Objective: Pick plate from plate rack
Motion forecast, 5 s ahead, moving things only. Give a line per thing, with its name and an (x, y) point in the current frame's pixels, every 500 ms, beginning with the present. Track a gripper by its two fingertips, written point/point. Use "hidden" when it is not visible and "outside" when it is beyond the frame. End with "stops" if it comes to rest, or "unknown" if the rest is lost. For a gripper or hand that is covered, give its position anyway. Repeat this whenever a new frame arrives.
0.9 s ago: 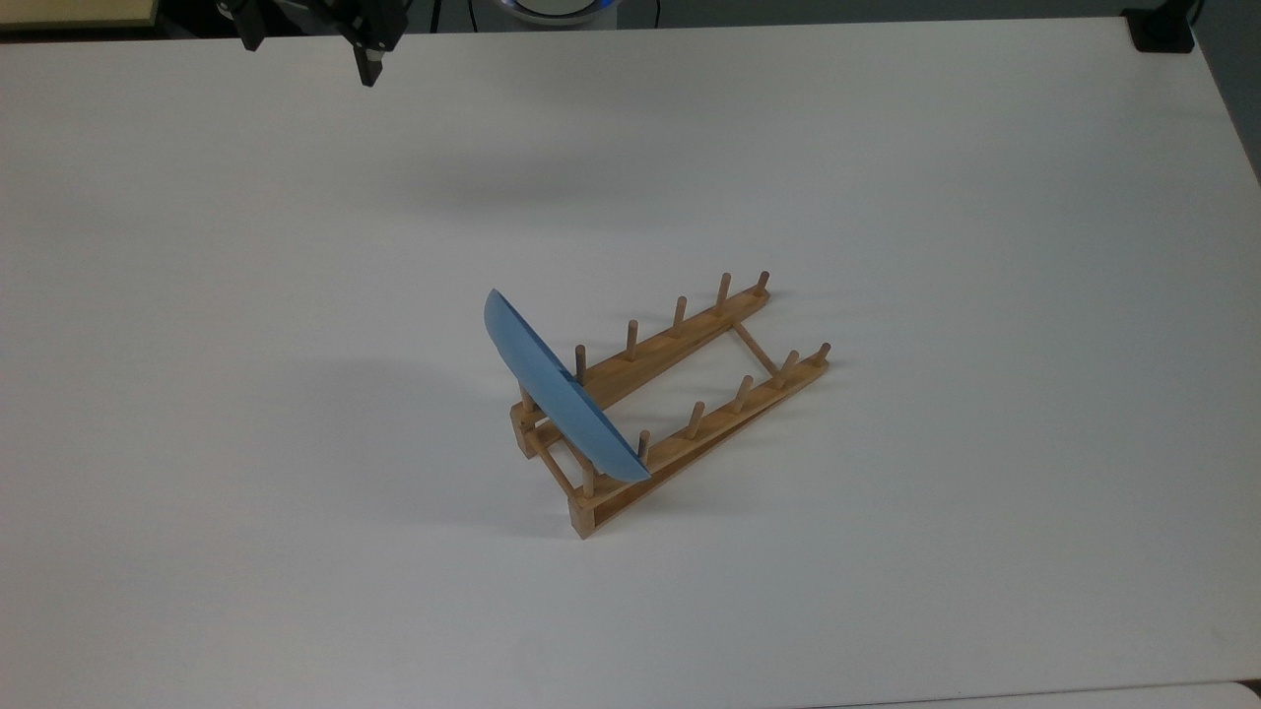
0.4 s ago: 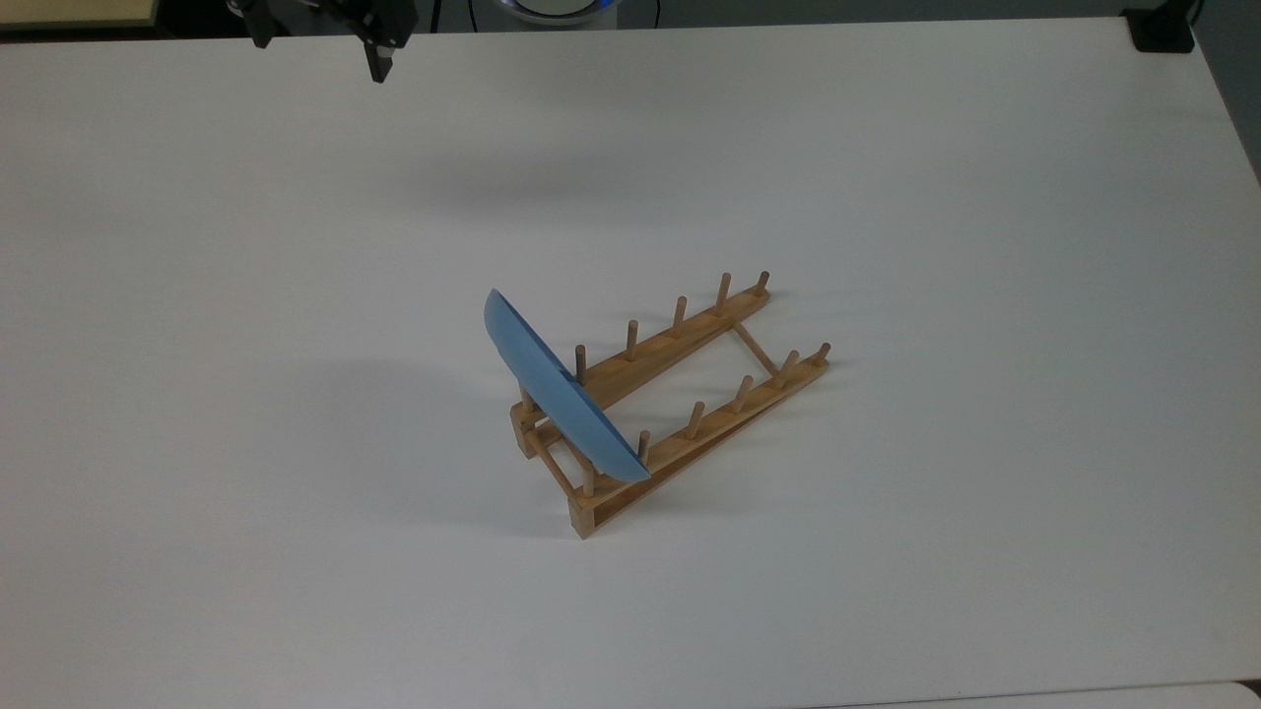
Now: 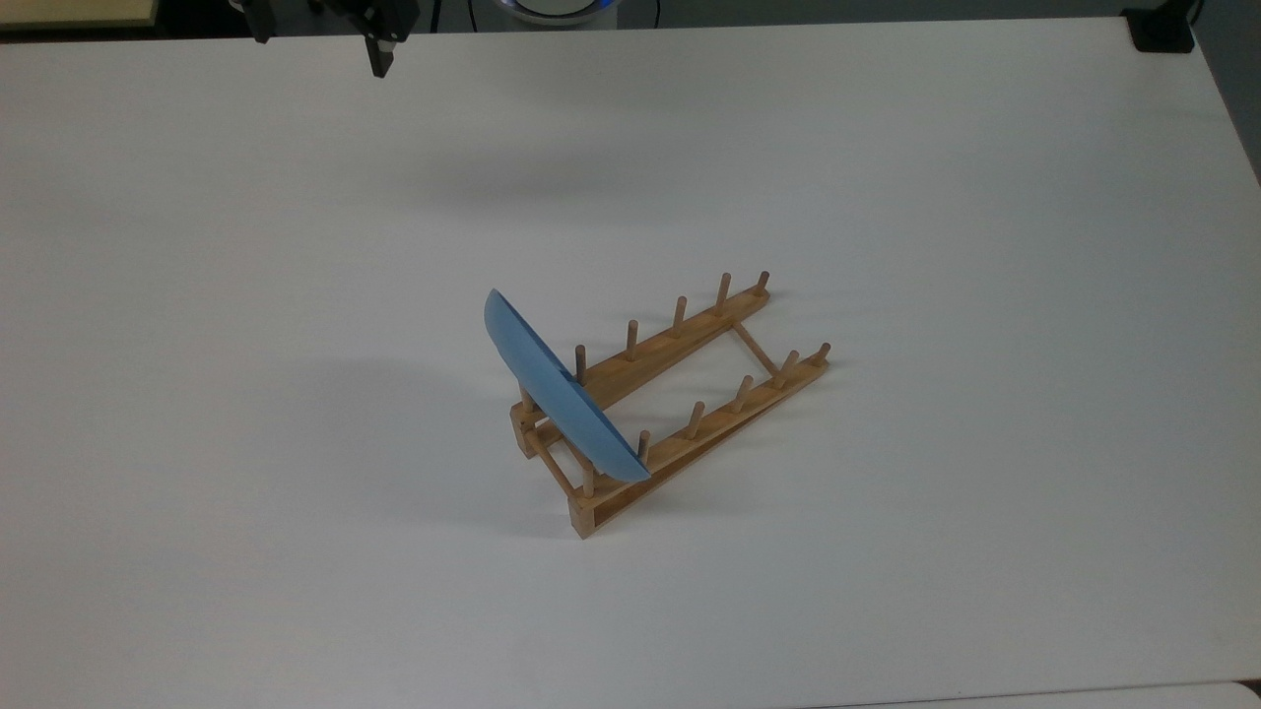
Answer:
gripper: (274, 40)/(381, 72) (272, 37)/(380, 69) (272, 37)/(379, 69) (272, 38)/(378, 71) (274, 44)/(380, 76) (279, 52)/(383, 84) (298, 63)/(402, 93) (325, 63)/(428, 91) (348, 103)/(451, 128) (411, 186)/(529, 205) (433, 303)/(549, 317)

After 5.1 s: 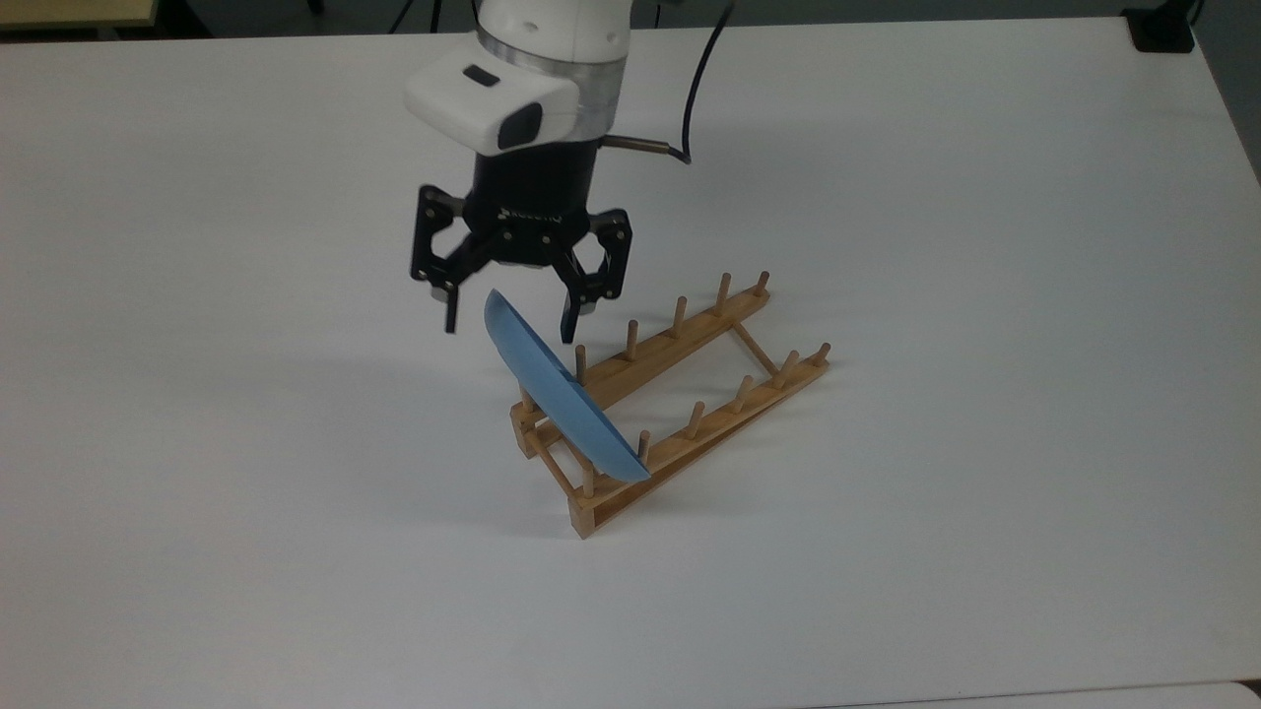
blue plate: (565, 388) (563, 389) (559, 393) (575, 406) (596, 395) (627, 364) (665, 275) (614, 164) (559, 174) (539, 207) (530, 203)
wooden plate rack: (666, 400) (664, 400) (661, 401) (688, 426) (707, 427) stops
gripper: (450, 326)/(560, 338) (485, 351)/(556, 358) (476, 352)/(518, 358) (489, 353)/(499, 355) (508, 339)/(518, 341) (504, 292)/(514, 294) (558, 245)/(568, 246) (505, 153)/(512, 151) (469, 213)/(475, 211) (455, 236)/(461, 234) (414, 239)/(476, 219)

